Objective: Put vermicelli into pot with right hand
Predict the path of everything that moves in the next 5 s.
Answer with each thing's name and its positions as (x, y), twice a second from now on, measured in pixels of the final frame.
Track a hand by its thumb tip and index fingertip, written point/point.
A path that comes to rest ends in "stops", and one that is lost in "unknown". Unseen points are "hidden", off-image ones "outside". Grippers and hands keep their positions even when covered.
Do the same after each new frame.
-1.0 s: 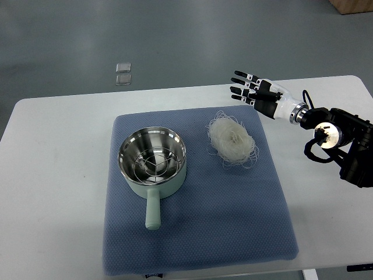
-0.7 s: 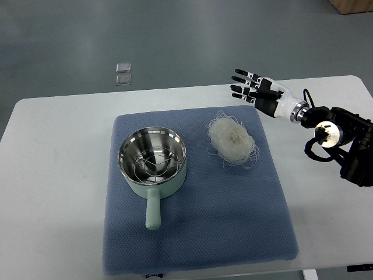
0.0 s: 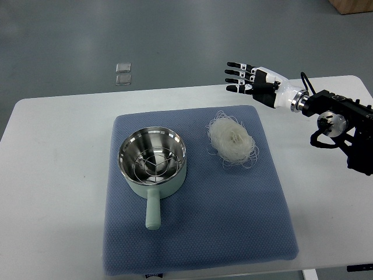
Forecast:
white vermicelli bundle: (232, 140) (232, 140) (232, 140) (231, 143) (231, 145) (231, 146) (222, 121) (197, 90) (147, 117) (153, 145) (154, 154)
black and white robot hand: (227, 88)/(227, 64) (226, 126)/(207, 89) (235, 142)/(210, 111) (235, 155)/(212, 125) (231, 153)/(215, 128) (231, 146)/(217, 127) (221, 119)/(207, 99) (196, 85)/(178, 63) (145, 112)/(120, 90) (152, 139)/(130, 120) (156, 145)/(121, 121)

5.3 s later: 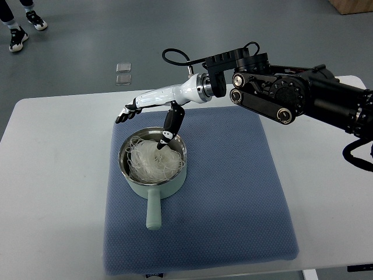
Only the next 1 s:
black and white robot hand: (158, 148)/(116, 122) (181, 111)/(162, 76) (219, 88)/(219, 64)

